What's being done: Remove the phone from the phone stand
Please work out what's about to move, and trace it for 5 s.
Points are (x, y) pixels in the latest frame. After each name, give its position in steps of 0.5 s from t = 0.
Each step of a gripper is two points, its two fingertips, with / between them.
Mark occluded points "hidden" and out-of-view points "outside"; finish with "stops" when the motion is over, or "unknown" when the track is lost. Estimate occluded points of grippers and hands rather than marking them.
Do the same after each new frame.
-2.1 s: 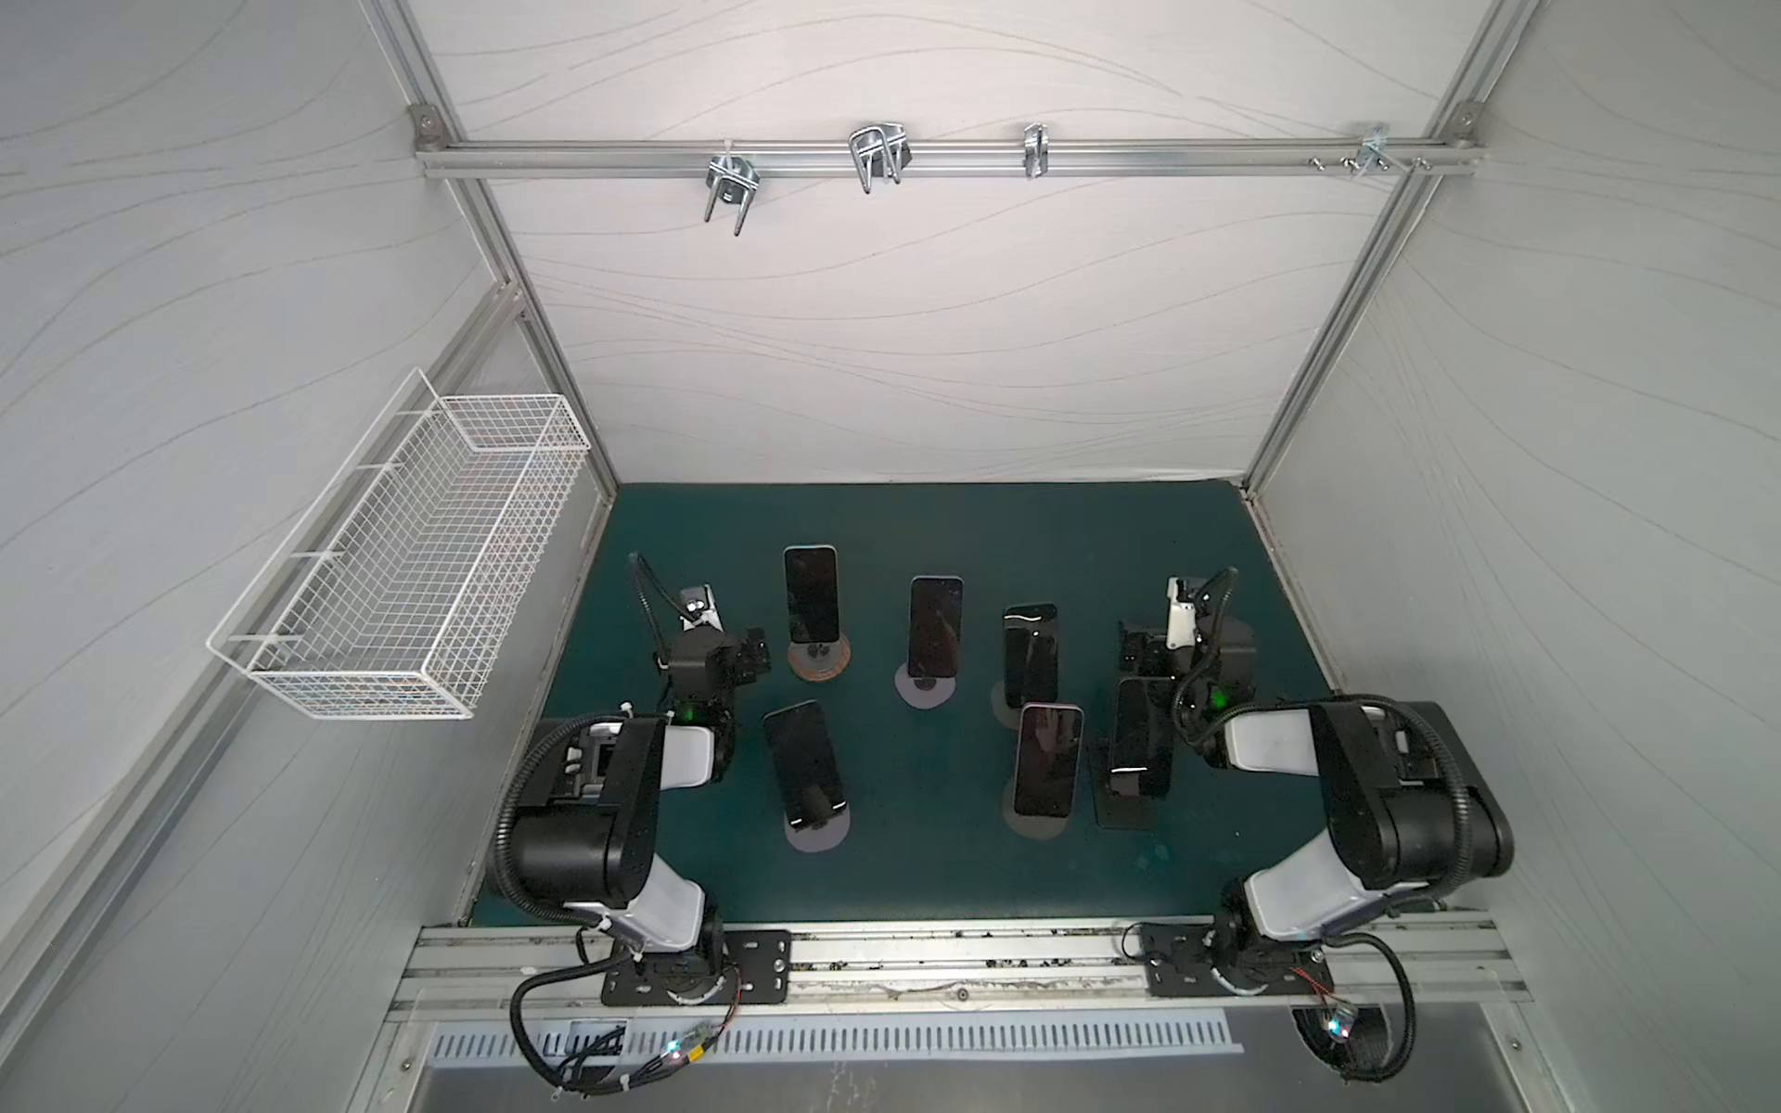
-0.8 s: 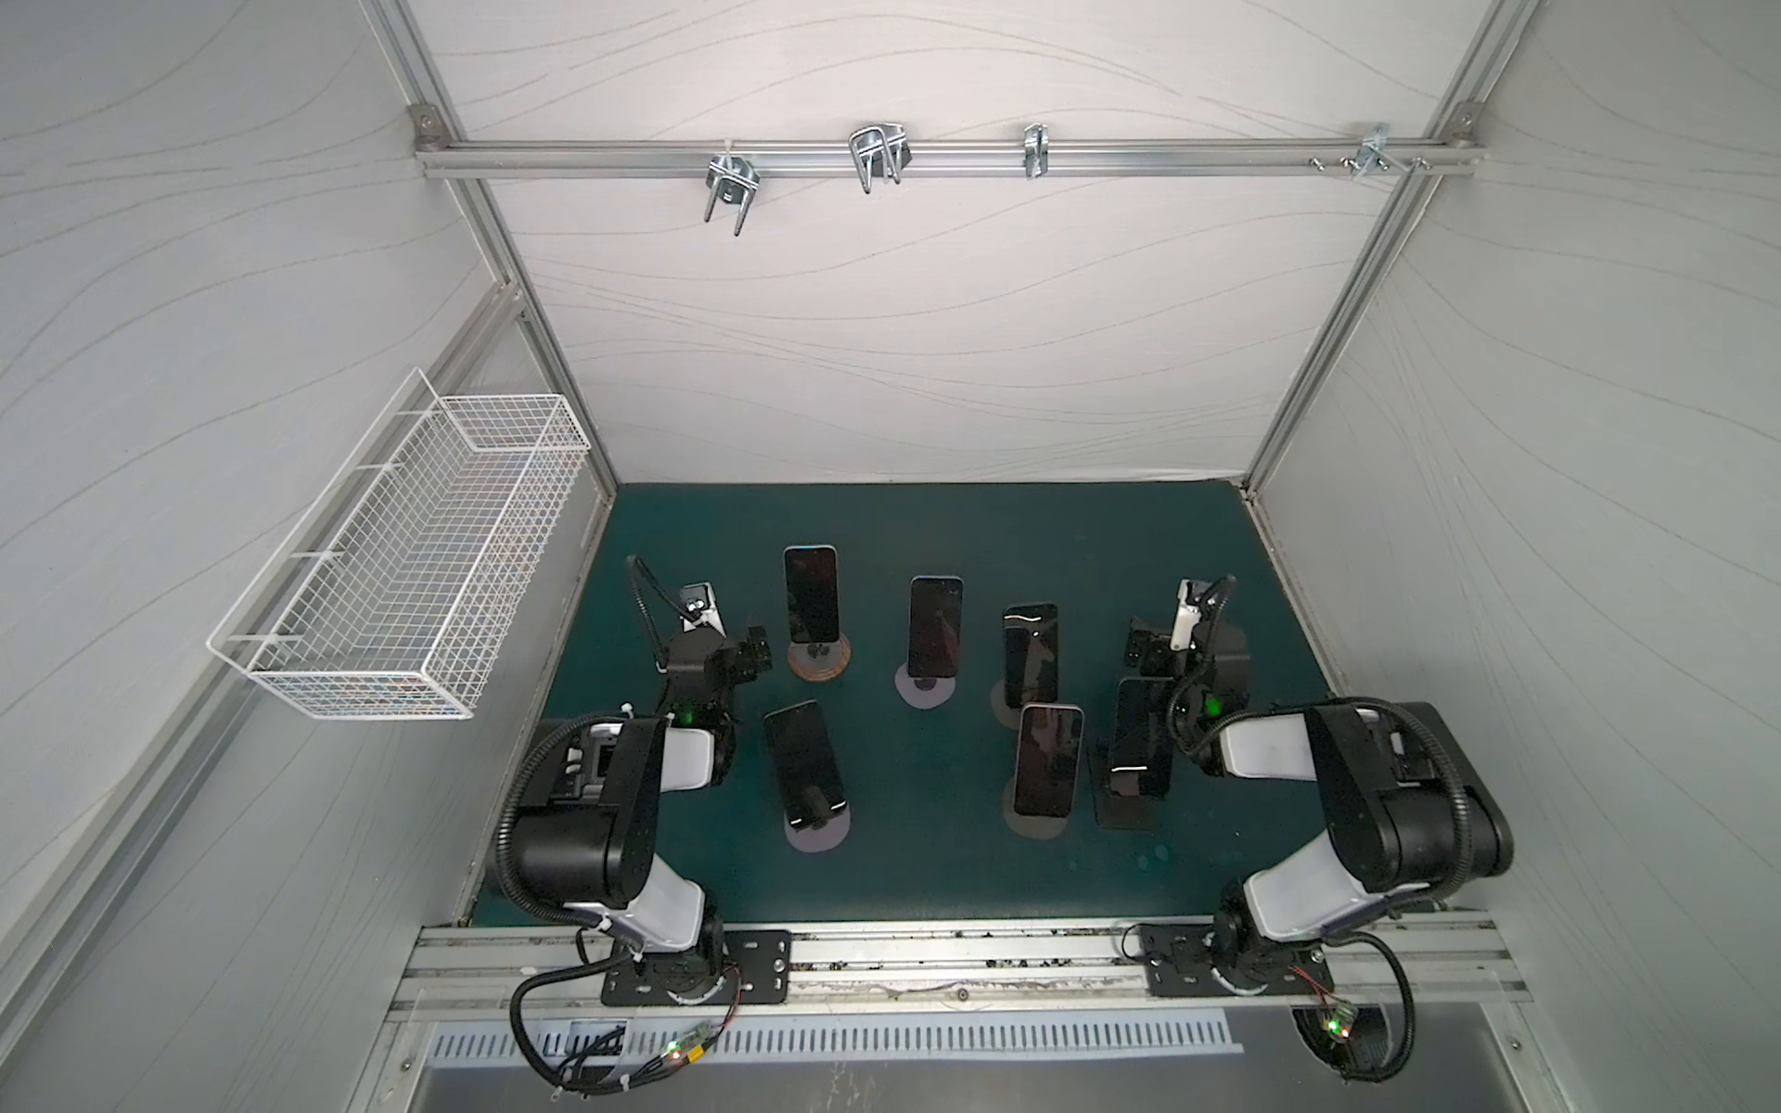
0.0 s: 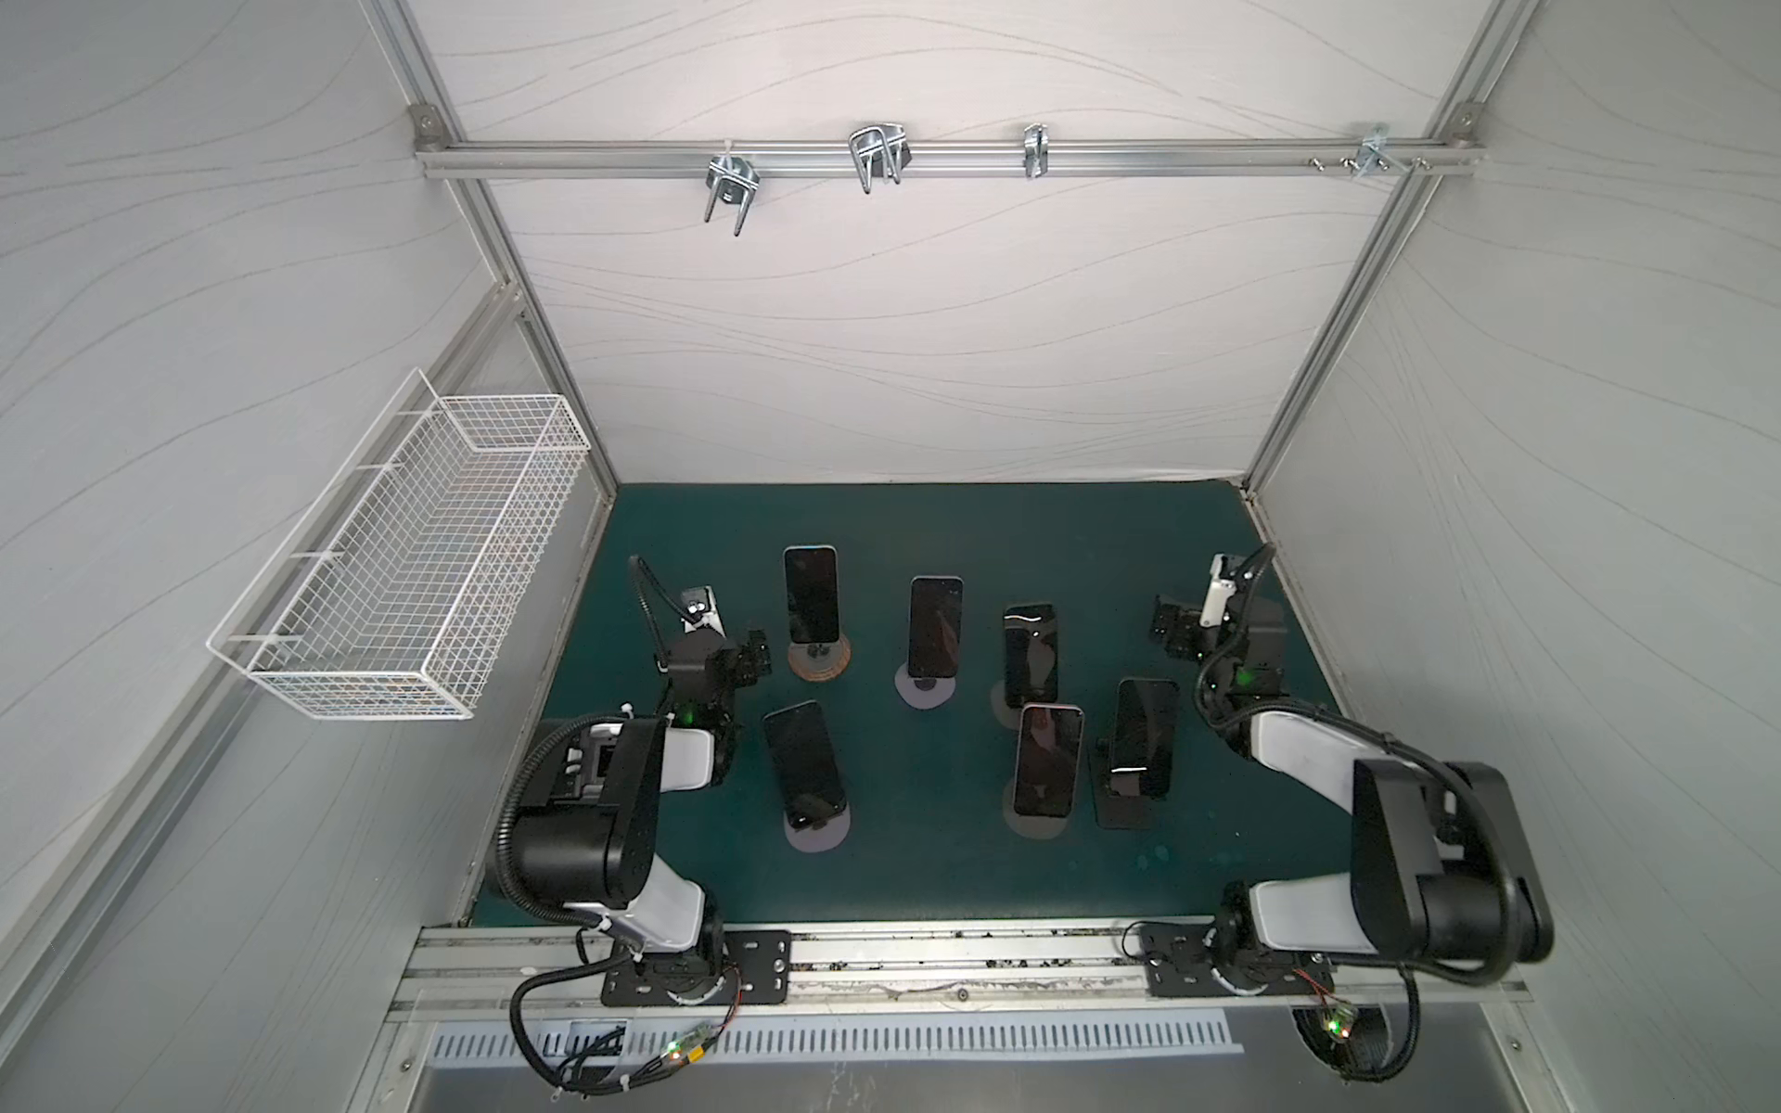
robot's left gripper: (684, 634)/(750, 624) (671, 618)/(736, 606) (646, 604)/(714, 599) (642, 652)/(710, 644) stops
robot's right gripper: (1163, 599)/(1230, 610) (1227, 539)/(1299, 568) (1191, 537)/(1264, 563) (1072, 560)/(1147, 566) (1020, 607)/(1092, 603) (1006, 626)/(1076, 622) (998, 629)/(1066, 624) (997, 638)/(1064, 632) stops

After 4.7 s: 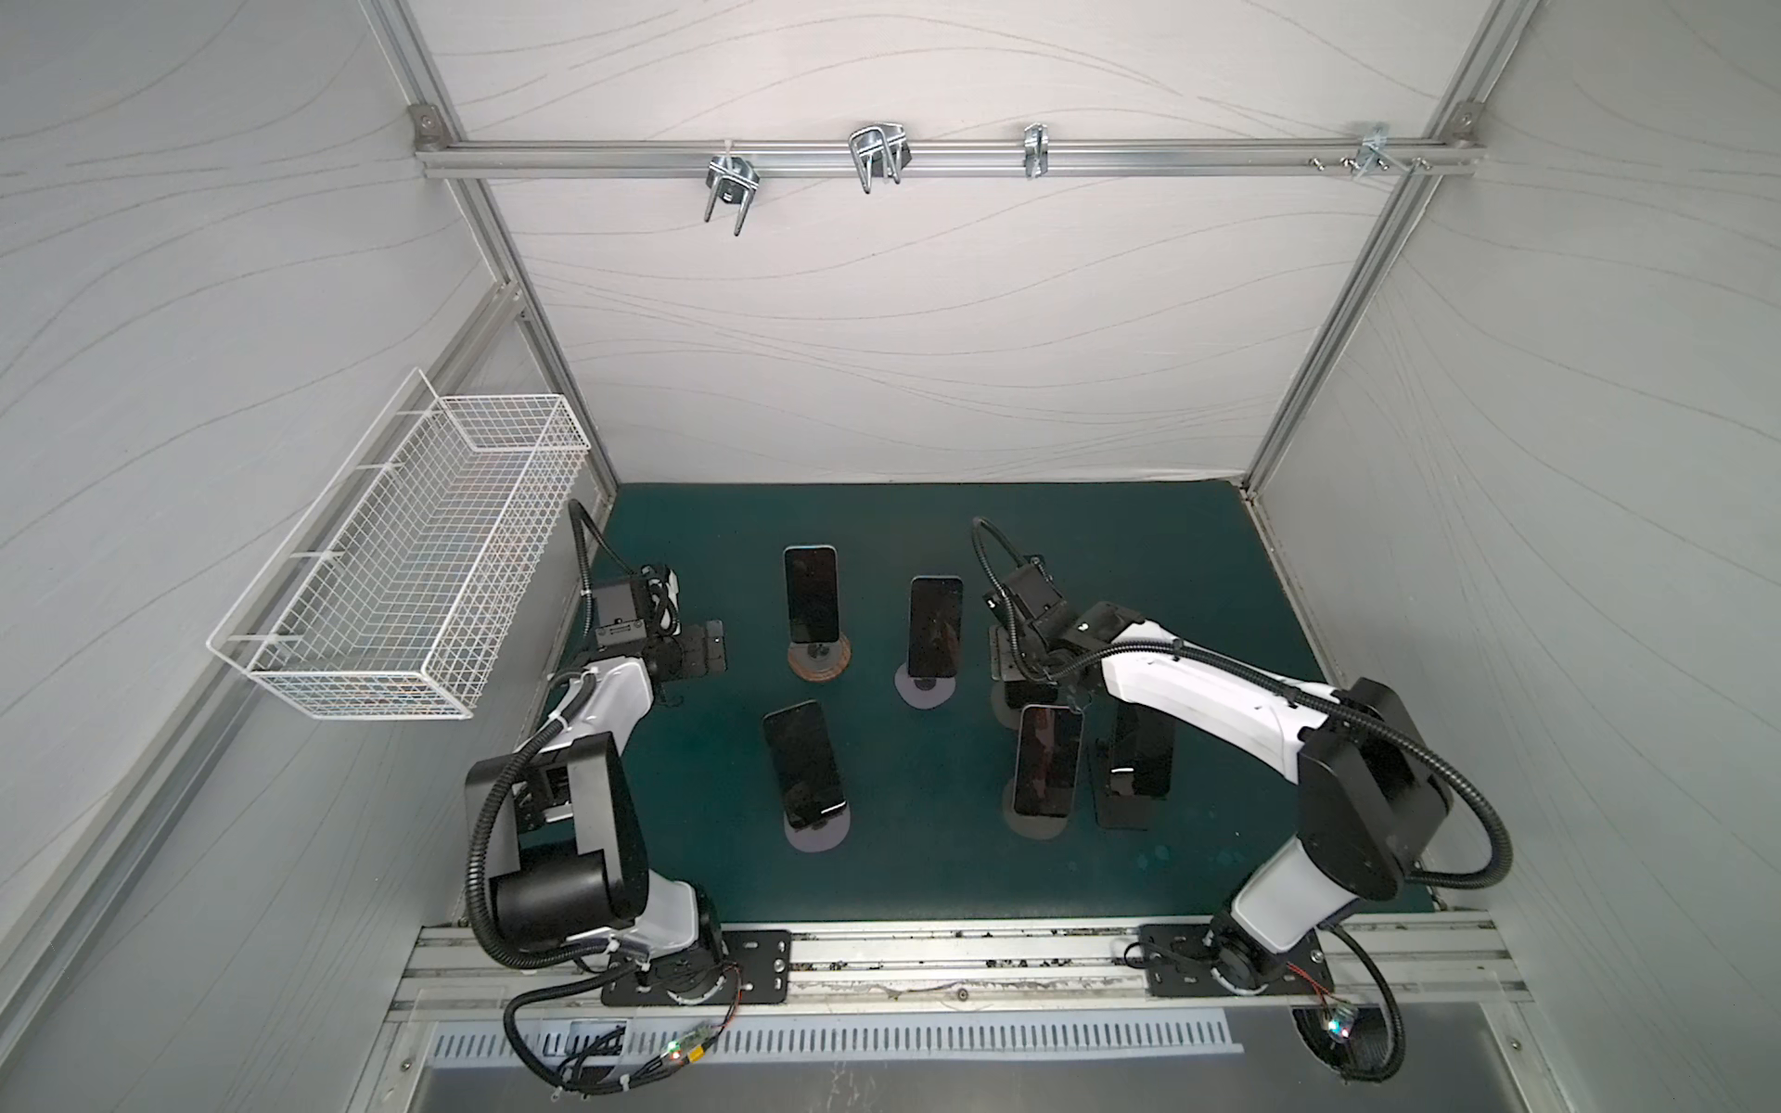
black smartphone: (1030, 654) (1030, 654) (1027, 643) (1027, 609) (1087, 583) (1134, 568) (1125, 595) (1118, 619) (1116, 643) (1108, 651) (1105, 657)
robot's right gripper: (1004, 646)/(1054, 641) (1004, 643)/(1054, 639) (1004, 626)/(1055, 623) (1006, 595)/(1058, 594) (1059, 562)/(1111, 567) (1124, 550)/(1176, 557) (1101, 589)/(1148, 591) (1090, 610)/(1135, 610) (1086, 637)/(1131, 636) (1080, 646)/(1124, 643) (1078, 654)/(1122, 651)

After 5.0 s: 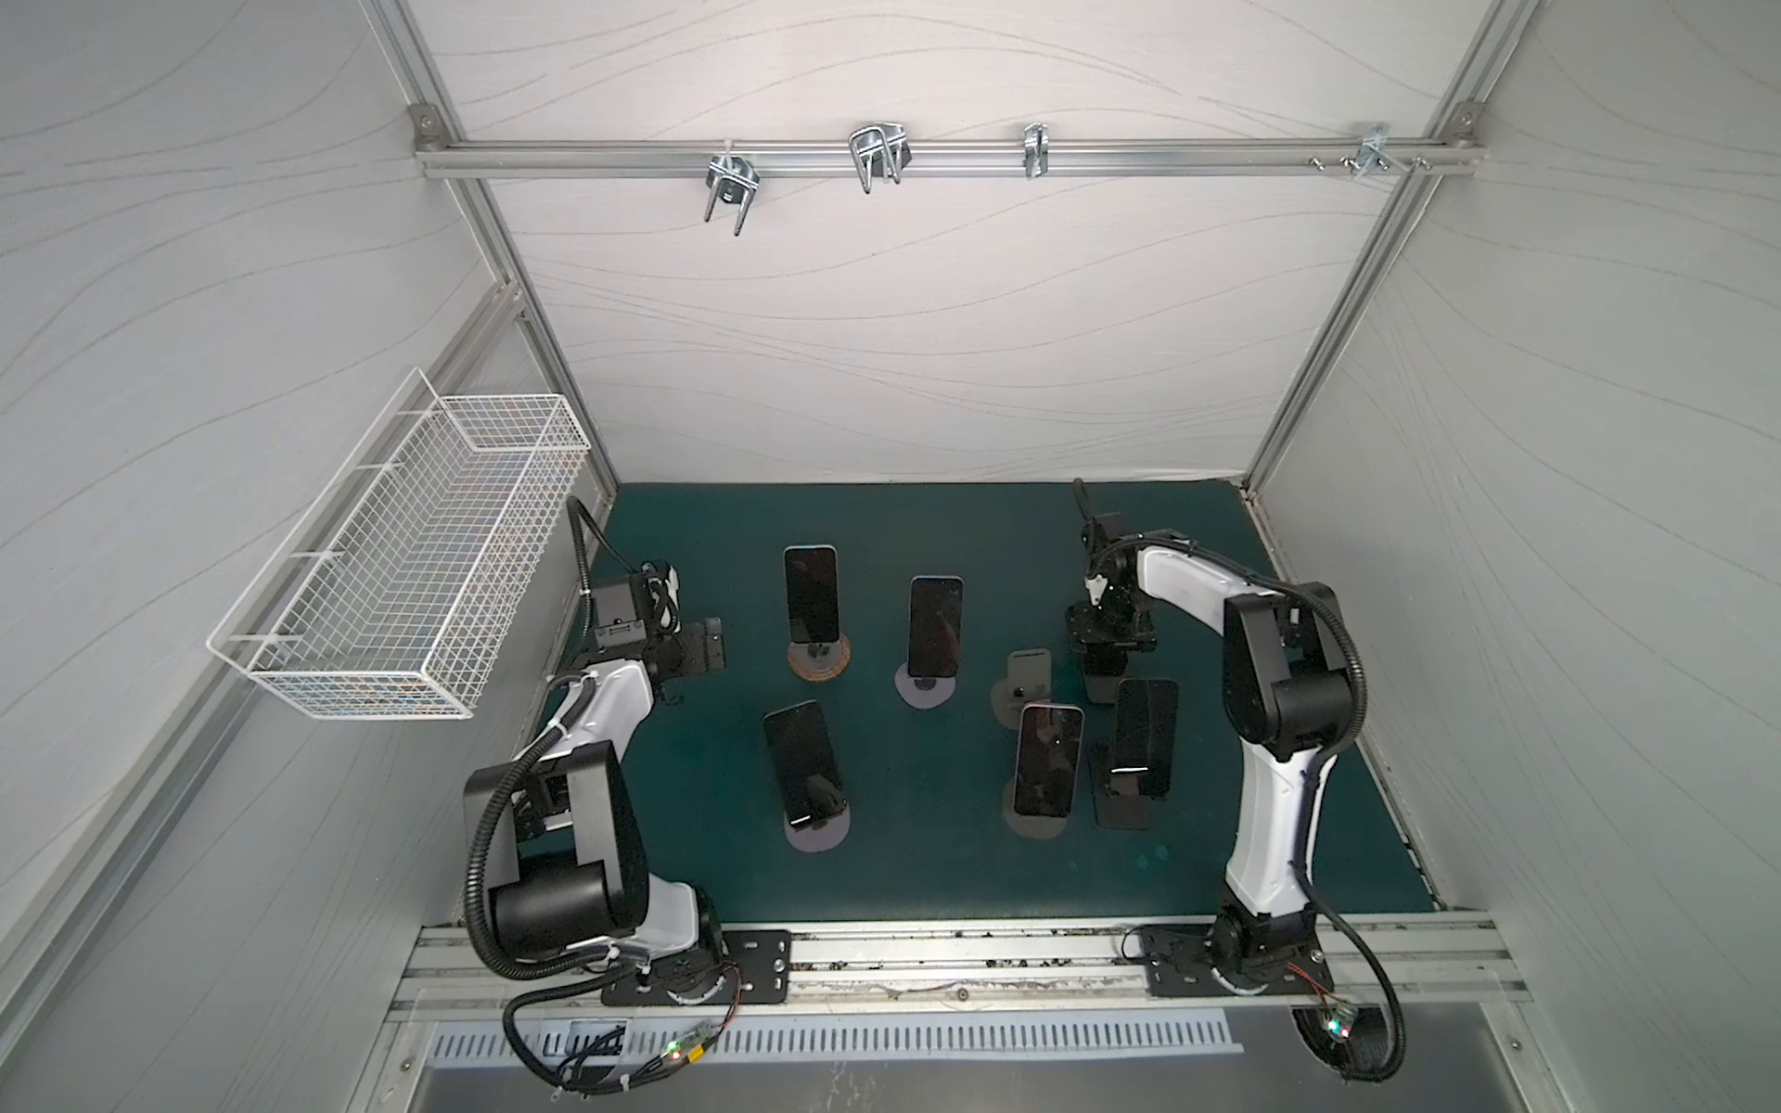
robot's right gripper: (1078, 654)/(1122, 651) (1077, 655)/(1125, 652) (1075, 654)/(1126, 652) (1079, 615)/(1139, 617) (1087, 579)/(1155, 581) (1045, 606)/(1115, 596) (1013, 636)/(1082, 630) (997, 672)/(1064, 666) (1011, 681)/(1055, 677) (1003, 659)/(1044, 656) (1022, 602)/(1080, 602)

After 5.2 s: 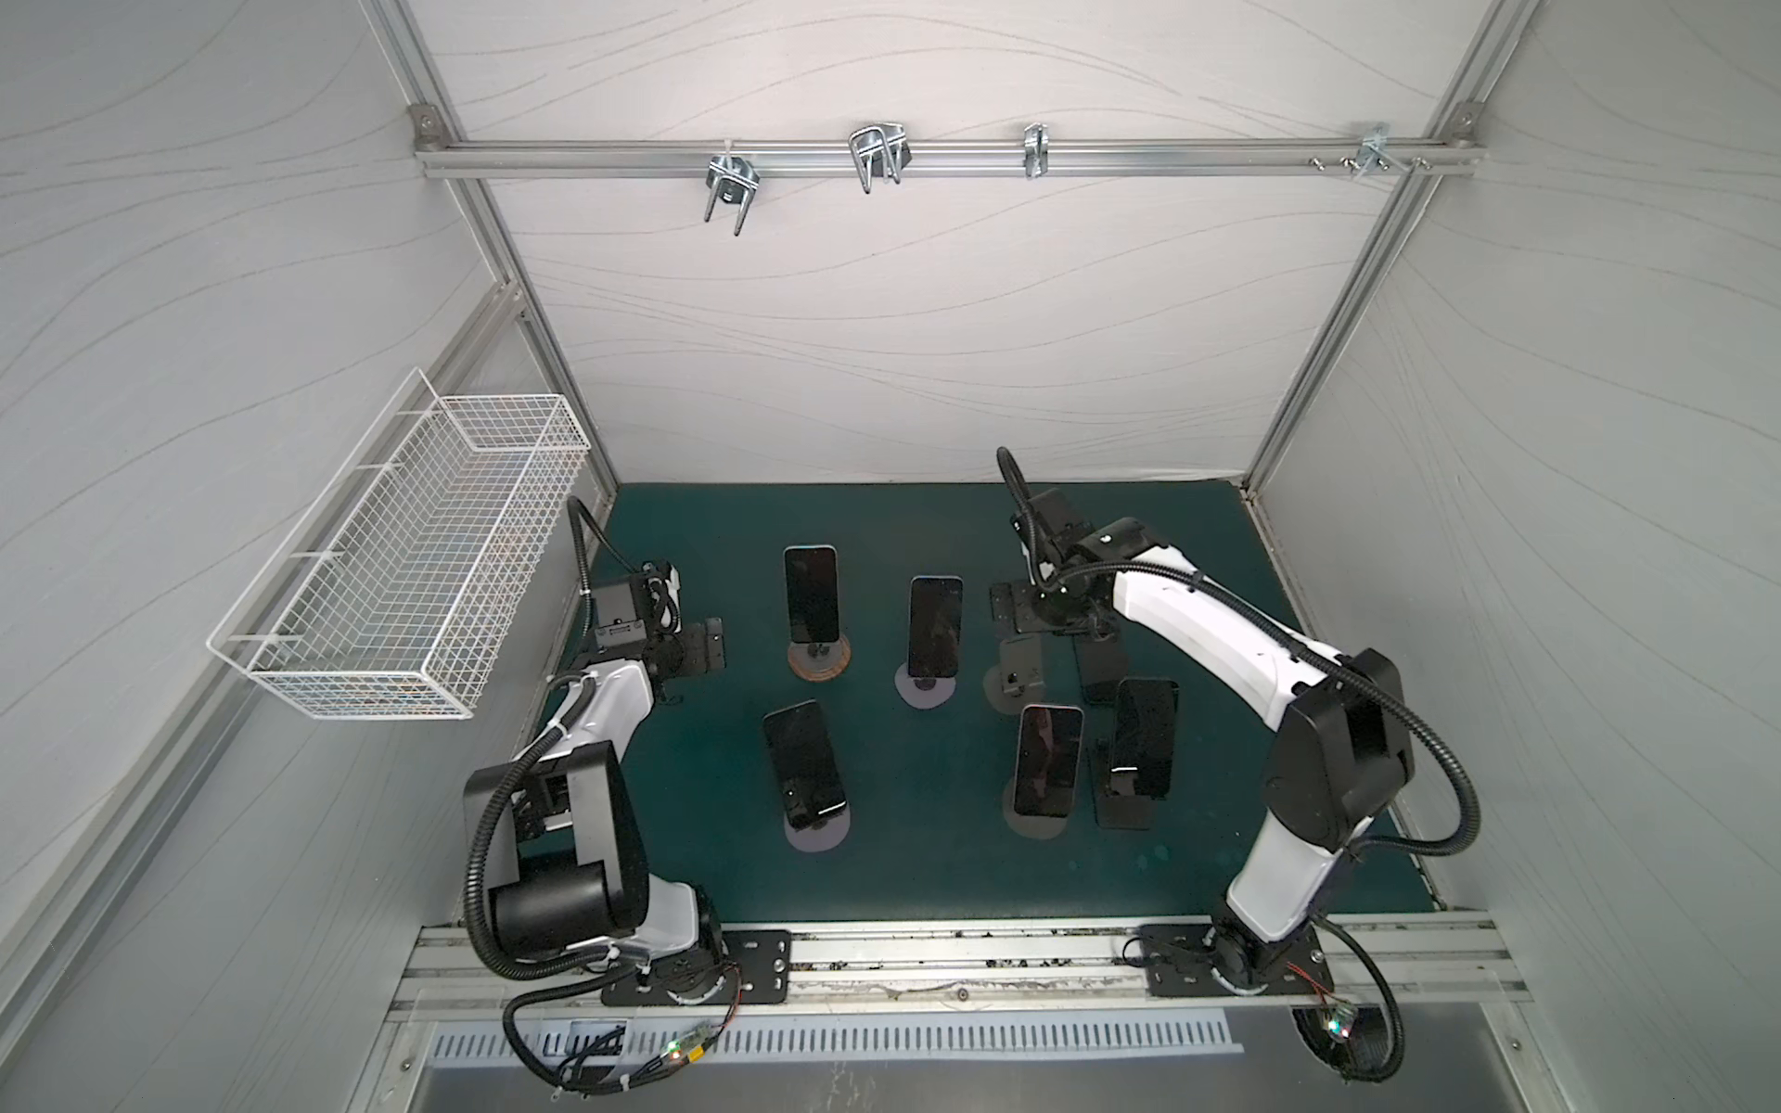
dark grey phone stand: (1016, 676) (1016, 674) (1024, 647) (1041, 598) (1119, 543) (1102, 565) stops
robot's right gripper: (1001, 624)/(1067, 619) (989, 668)/(1045, 656) (1002, 673)/(1038, 664) (1033, 595)/(1069, 592) (1103, 544)/(1140, 547) (1092, 564)/(1126, 566) (1085, 563)/(1137, 567) (1054, 539)/(1113, 544) (942, 594)/(1010, 592) (923, 600)/(990, 601) (901, 597)/(967, 597)

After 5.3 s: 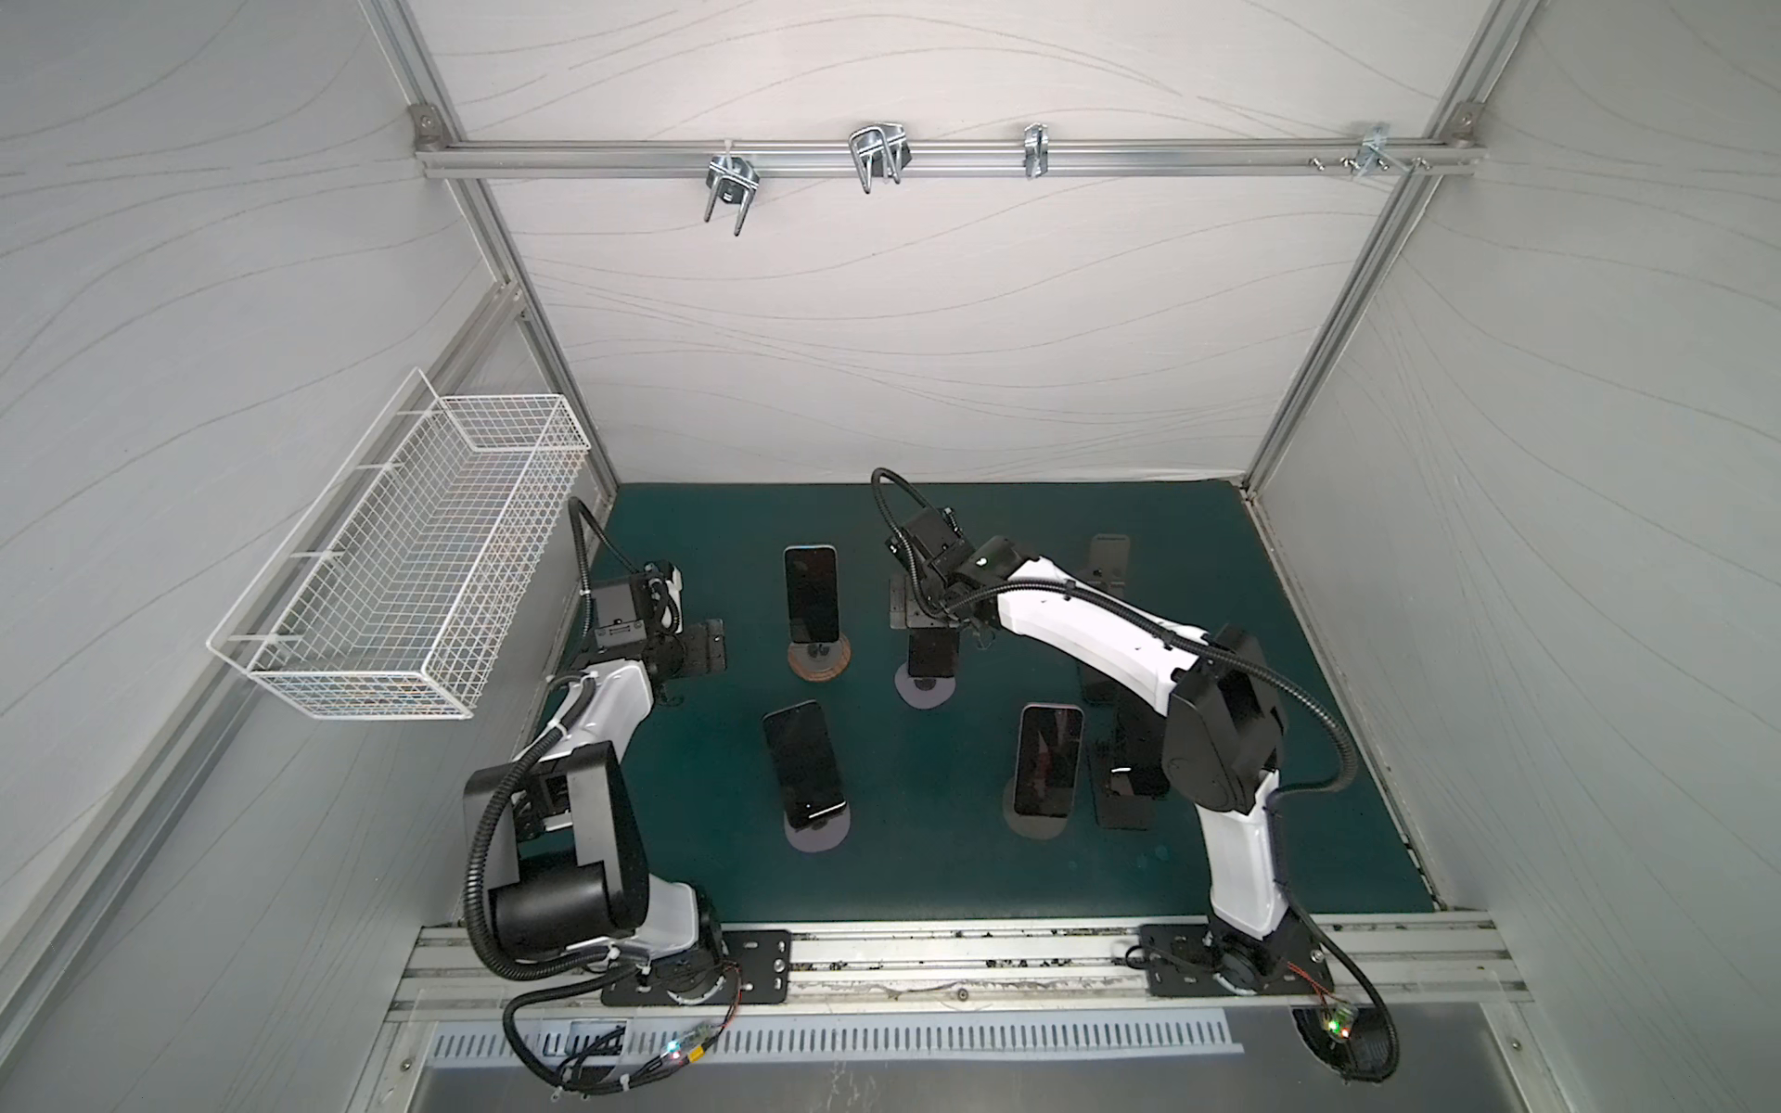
black smartphone: (935, 626) (938, 626) (943, 622) (1011, 613) (1031, 643) (1040, 658) stops
robot's right gripper: (904, 602)/(967, 601) (912, 606)/(960, 605) (916, 600)/(966, 597) (985, 591)/(1035, 591) (1002, 629)/(1048, 626) (1025, 651)/(1069, 647) (1020, 666)/(1064, 663) (1021, 661)/(1065, 658) (1019, 647)/(1063, 643) stops

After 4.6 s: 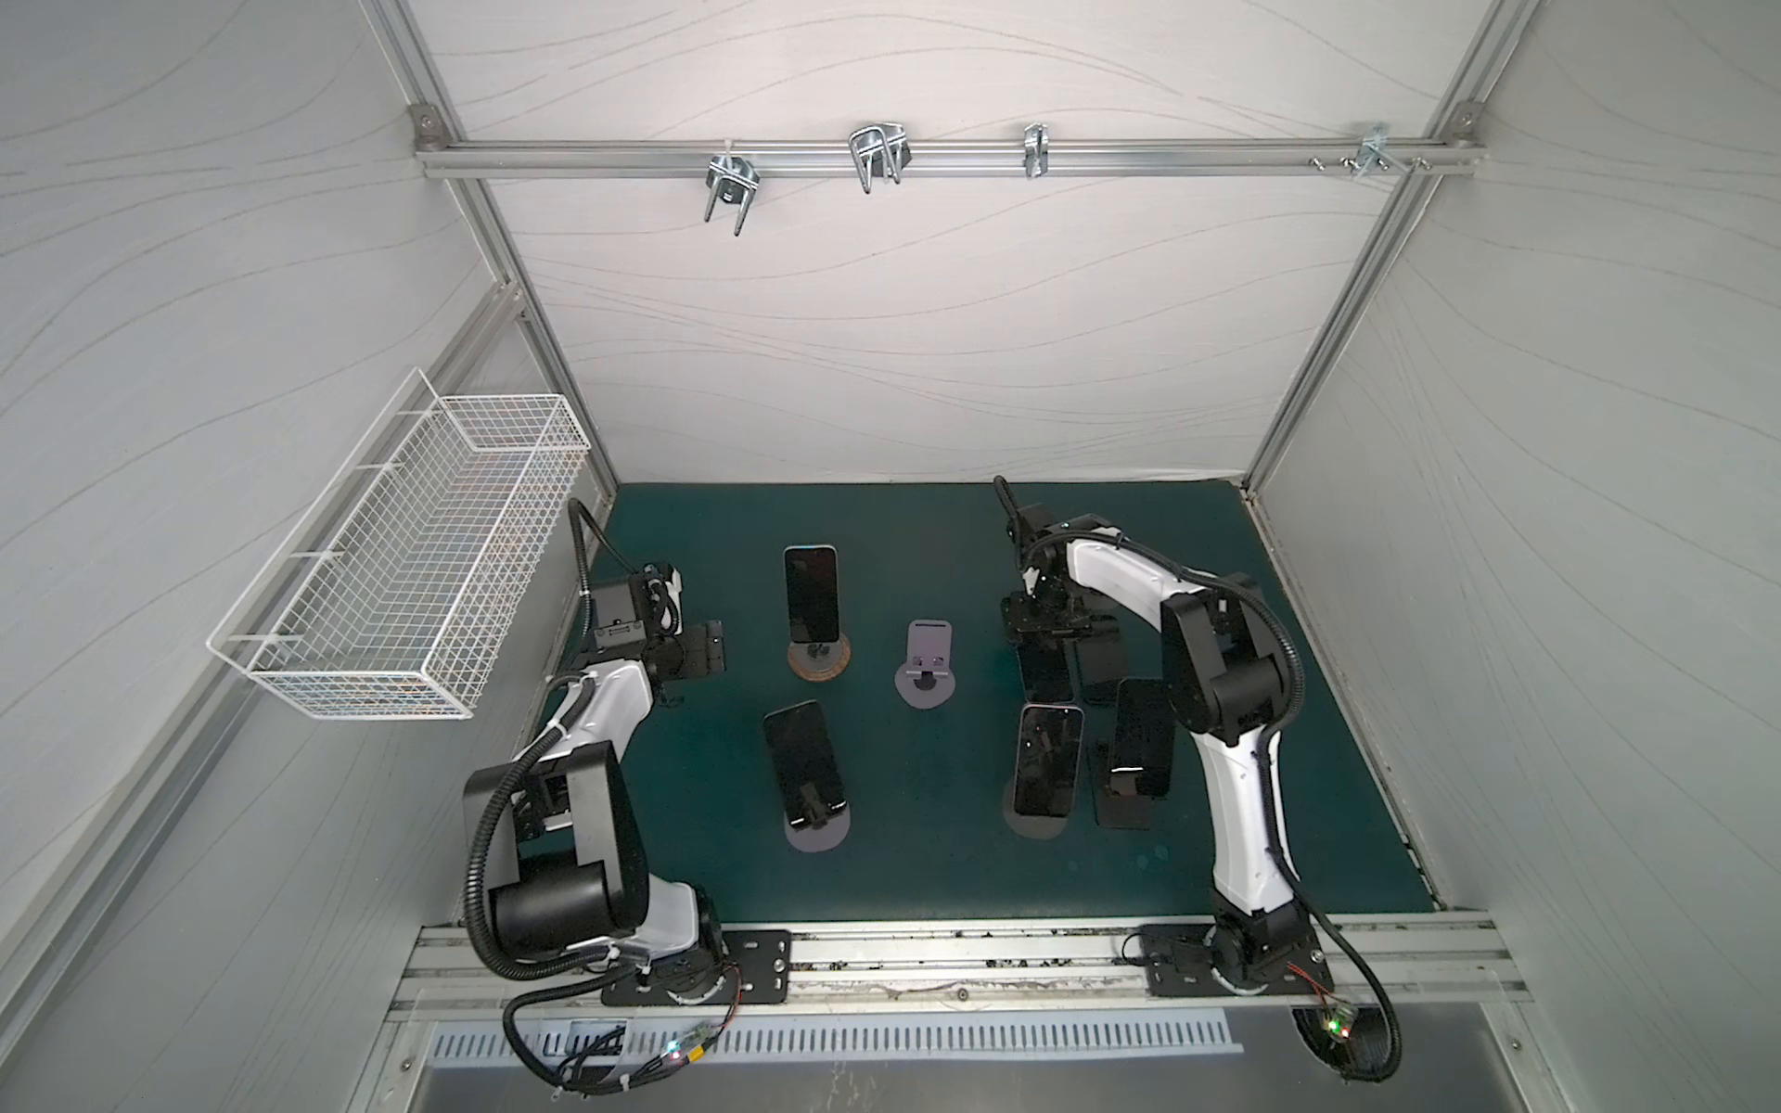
purple phone stand: (927, 665) (927, 665) (927, 665) (927, 665) (927, 665) (928, 664) (940, 646) (980, 588) (1021, 549) (1034, 557) (1030, 565)
robot's right gripper: (1017, 644)/(1064, 639) (1017, 638)/(1067, 633) (982, 588)/(1042, 585) (912, 627)/(979, 623) (905, 644)/(965, 643) (909, 644)/(949, 644) (910, 643)/(948, 641) (958, 582)/(995, 580) (1012, 528)/(1047, 528) (1023, 546)/(1057, 545) (1018, 551)/(1057, 550)

